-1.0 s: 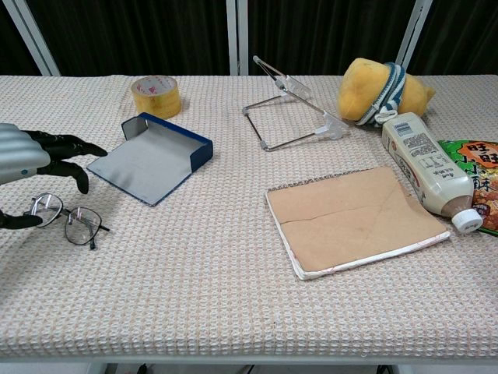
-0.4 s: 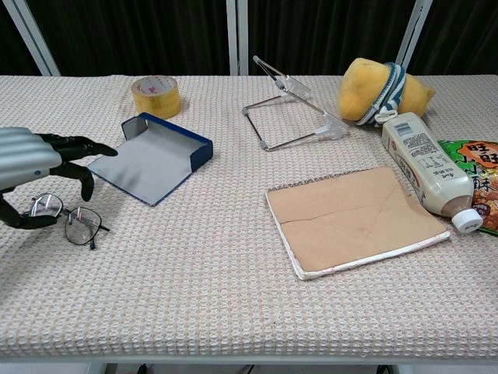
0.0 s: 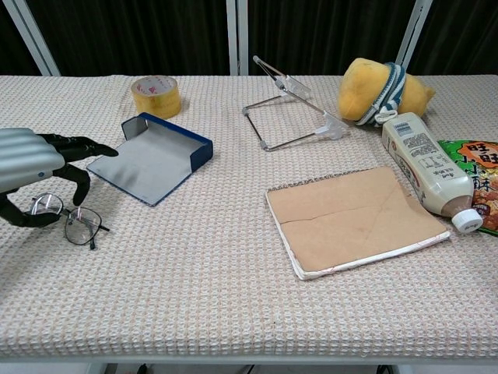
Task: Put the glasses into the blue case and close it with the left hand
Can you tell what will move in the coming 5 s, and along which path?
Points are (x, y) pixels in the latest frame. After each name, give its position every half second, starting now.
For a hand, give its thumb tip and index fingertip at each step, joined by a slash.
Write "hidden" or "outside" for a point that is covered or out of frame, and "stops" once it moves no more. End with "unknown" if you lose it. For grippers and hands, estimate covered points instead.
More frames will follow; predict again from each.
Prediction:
black round-frame glasses: (67, 220) (67, 219) (67, 216) (81, 194) (117, 158) (145, 144) (158, 145) (162, 143) stops
left robot hand: (58, 217)/(76, 204) (65, 218)/(75, 210) (68, 210)/(73, 207) (81, 187)/(85, 185) (114, 152)/(119, 148) (142, 139)/(146, 136) (157, 140)/(161, 137) (162, 139)/(166, 136) (154, 135)/(168, 126) (121, 145)/(147, 120) (87, 184)/(125, 150)

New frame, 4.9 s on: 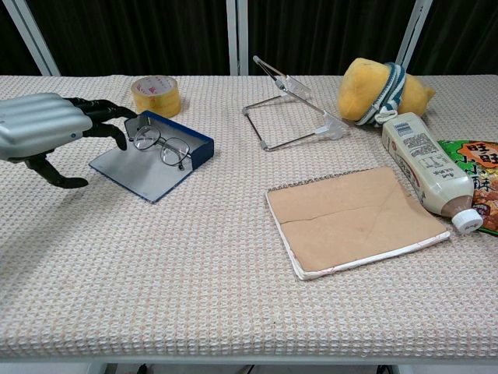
black round-frame glasses: (163, 146) (163, 146) (163, 146) (164, 145) (174, 143) (176, 144) (158, 155) (111, 170) hidden hidden hidden
blue glasses case: (153, 156) (153, 156) (153, 156) (154, 155) (165, 150) (168, 148) (153, 156) (105, 168) (107, 172) (115, 172) (116, 172)
left robot hand: (86, 183)/(124, 149) (94, 189)/(134, 158) (102, 191)/(144, 165) (114, 186)/(147, 167) (132, 174)/(150, 166) (142, 167)/(151, 164) (123, 160)/(130, 157) (75, 154)/(83, 151) (100, 158)/(110, 152) (116, 158)/(158, 116) (97, 146)/(145, 79)

